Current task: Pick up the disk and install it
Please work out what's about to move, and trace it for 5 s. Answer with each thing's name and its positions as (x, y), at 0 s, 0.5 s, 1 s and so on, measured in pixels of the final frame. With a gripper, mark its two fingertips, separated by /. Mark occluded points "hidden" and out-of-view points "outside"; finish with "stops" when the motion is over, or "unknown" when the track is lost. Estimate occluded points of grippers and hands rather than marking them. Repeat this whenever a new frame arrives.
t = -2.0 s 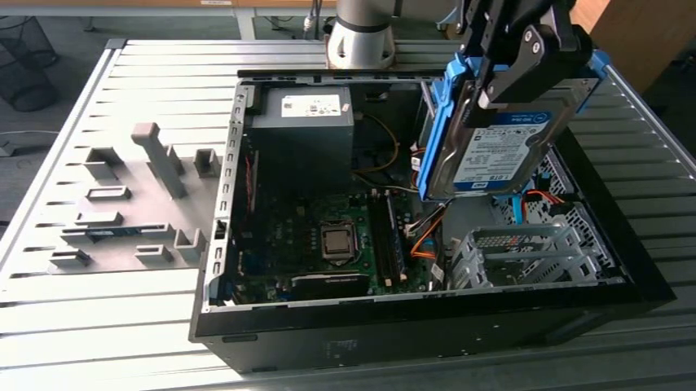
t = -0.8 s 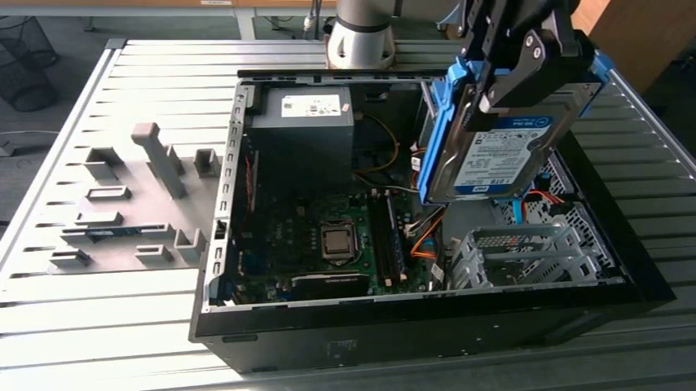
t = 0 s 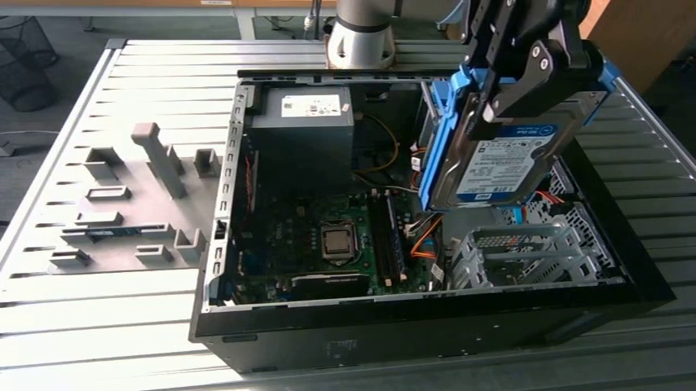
hard drive in blue caddy: (507, 142) (507, 144) (508, 146) (511, 149) (511, 150) (513, 151) (517, 153) (520, 157) (524, 163) stops
black robot gripper: (482, 133)/(480, 118) (483, 135)/(481, 120) (484, 137)/(482, 122) (486, 140)/(484, 125) (486, 141)/(484, 126) (488, 142)/(486, 127) (493, 144)/(491, 129) (496, 150)/(494, 135) (500, 156)/(497, 140) stops

